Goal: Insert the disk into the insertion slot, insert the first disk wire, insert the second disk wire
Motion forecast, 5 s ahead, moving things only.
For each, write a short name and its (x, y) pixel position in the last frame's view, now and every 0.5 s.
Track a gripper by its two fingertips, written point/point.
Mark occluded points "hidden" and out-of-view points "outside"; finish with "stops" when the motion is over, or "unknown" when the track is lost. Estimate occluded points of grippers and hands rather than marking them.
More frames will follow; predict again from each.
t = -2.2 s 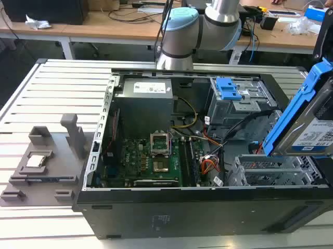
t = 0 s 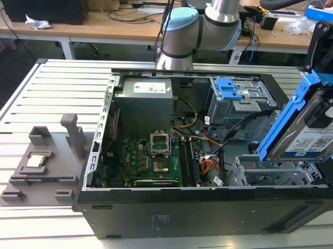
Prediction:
hard disk in blue caddy: (316, 121) (315, 123) (315, 124) (314, 125) (313, 126) (312, 128) (310, 129) (305, 129) (301, 129) (297, 130) (294, 132)
gripper: (305, 107)/(316, 121) (304, 109)/(315, 122) (303, 110)/(313, 124) (302, 111)/(313, 125) (302, 113)/(312, 126) (300, 114)/(310, 128) (299, 116)/(309, 129) (294, 117)/(303, 131) (287, 116)/(295, 128) (283, 118)/(291, 130) (280, 120)/(288, 133)

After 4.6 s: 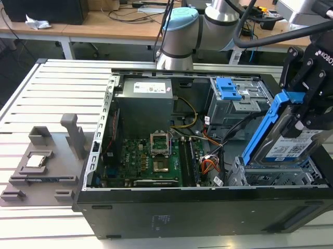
hard disk in blue caddy: (296, 131) (293, 133) (291, 135) (288, 137) (285, 139) (283, 142) (281, 144) (279, 147) (277, 149) (274, 153) (271, 160)
gripper: (283, 118)/(291, 131) (280, 120)/(287, 133) (276, 121)/(284, 133) (275, 123)/(282, 136) (272, 127)/(279, 140) (271, 130)/(277, 142) (269, 132)/(275, 145) (267, 135)/(274, 147) (266, 137)/(272, 150) (265, 139)/(271, 151) (264, 138)/(272, 153)

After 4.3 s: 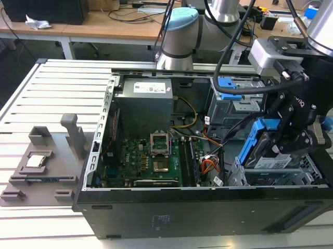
hard disk in blue caddy: (276, 151) (272, 157) (268, 164) (265, 170) (261, 176) stops
gripper: (265, 139)/(271, 151) (265, 139)/(271, 152) (264, 138)/(272, 153) (267, 146)/(267, 146) (267, 146)/(267, 146) (267, 146)/(267, 146) (274, 142)/(275, 142) (278, 140)/(278, 140) (281, 140)/(281, 140) (281, 142)/(281, 142) (280, 143)/(280, 143)

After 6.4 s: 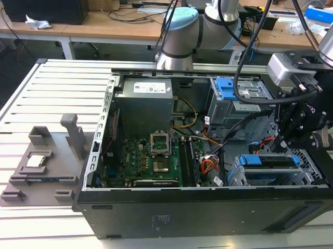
gripper: (279, 146)/(279, 146) (279, 146)/(279, 146) (279, 146)/(279, 146) (277, 142)/(281, 151) (276, 141)/(282, 152) (278, 138)/(284, 150) (279, 136)/(286, 147) (281, 137)/(289, 148) (286, 133)/(294, 144) (286, 130)/(294, 140) (286, 129)/(294, 139)

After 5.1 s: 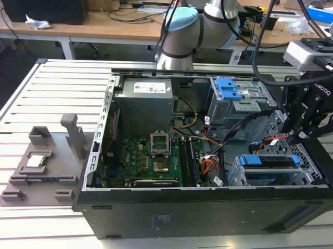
red and orange disk power wire: (274, 140) (274, 140) (274, 140) (274, 139) (275, 139) (271, 139) (270, 142) (271, 146) stops
gripper: (287, 129)/(295, 139) (291, 130)/(300, 140) (292, 131)/(302, 141) (293, 132)/(302, 141) (296, 136)/(299, 138) (296, 136)/(298, 138) (284, 137)/(287, 140) (289, 146)/(291, 149) (289, 148)/(291, 150) stops

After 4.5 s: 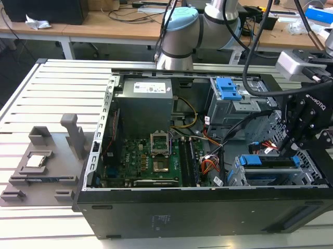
gripper: (287, 148)/(289, 151) (286, 148)/(288, 150) (284, 147)/(286, 150) (283, 148)/(285, 151) (283, 149)/(285, 151) (283, 149)/(284, 152) (282, 150)/(284, 153) (281, 152)/(283, 155) (284, 146)/(288, 152) (290, 143)/(290, 143) (293, 140)/(293, 140)

